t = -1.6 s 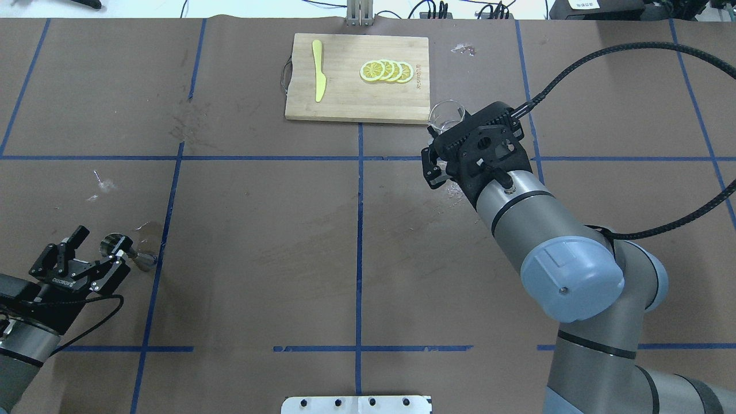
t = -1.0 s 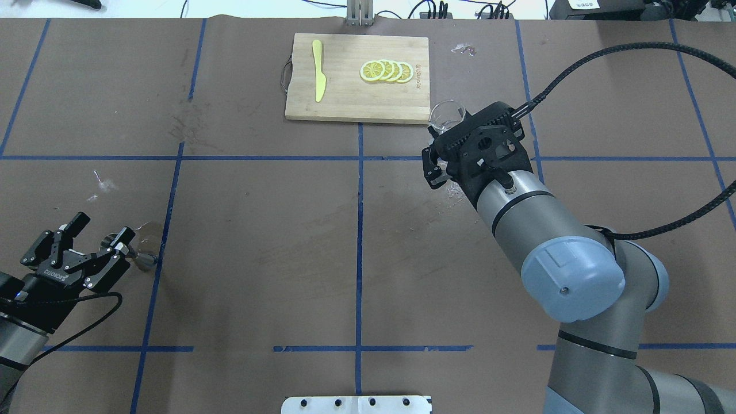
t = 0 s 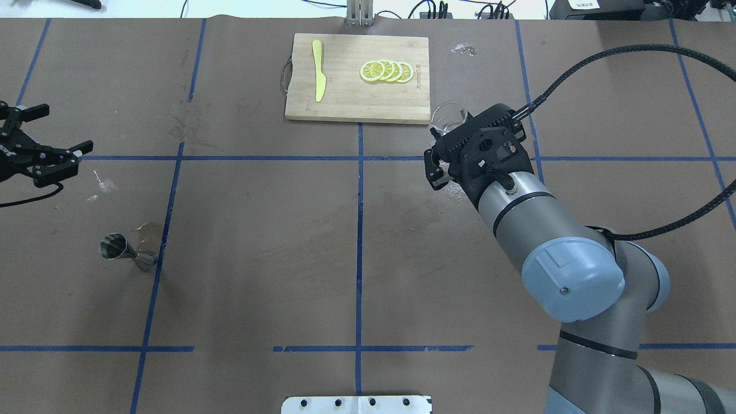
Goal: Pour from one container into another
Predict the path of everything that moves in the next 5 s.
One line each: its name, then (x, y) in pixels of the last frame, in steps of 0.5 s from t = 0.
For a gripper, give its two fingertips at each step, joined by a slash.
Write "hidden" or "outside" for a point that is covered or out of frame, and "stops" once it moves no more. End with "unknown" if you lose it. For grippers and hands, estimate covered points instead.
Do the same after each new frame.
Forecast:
clear glass measuring cup: (446, 123) (447, 123) (447, 123) (447, 123) (447, 123) (451, 122) (496, 140) (525, 174) (535, 209) (543, 219) (547, 223)
robot's left gripper: (47, 110)/(89, 144) outside/(2, 83) outside outside outside outside outside stops
robot's right gripper: (435, 130)/(462, 114) (436, 131)/(463, 114) (436, 131)/(463, 115) (436, 131)/(463, 115) (436, 131)/(463, 114) (444, 131)/(472, 116) (487, 145)/(515, 132) (507, 177)/(535, 169) (517, 208)/(543, 203) (524, 214)/(550, 212) (530, 220)/(556, 218)

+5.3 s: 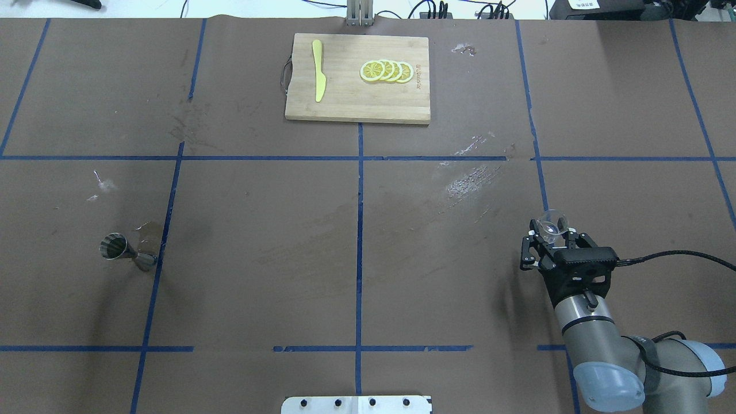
clear glass measuring cup: (550, 227) (556, 231) (559, 233) (562, 235) (563, 236) stops
robot's right gripper: (533, 222)/(558, 221) (539, 226)/(563, 225) (544, 228)/(567, 227) (545, 229)/(568, 228) (538, 230)/(572, 228) (531, 232)/(574, 229) (532, 229)/(576, 227) (541, 222)/(586, 219) (548, 202)/(596, 198) (566, 177)/(614, 167) (638, 153)/(685, 136)

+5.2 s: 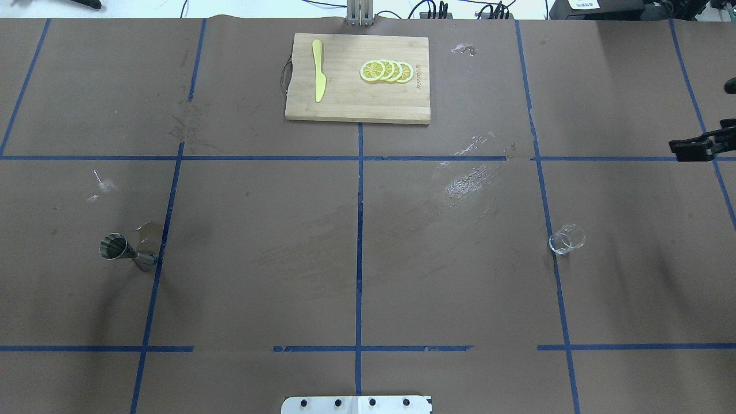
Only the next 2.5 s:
robot's right gripper: (681, 147)/(729, 127) outside outside outside outside outside

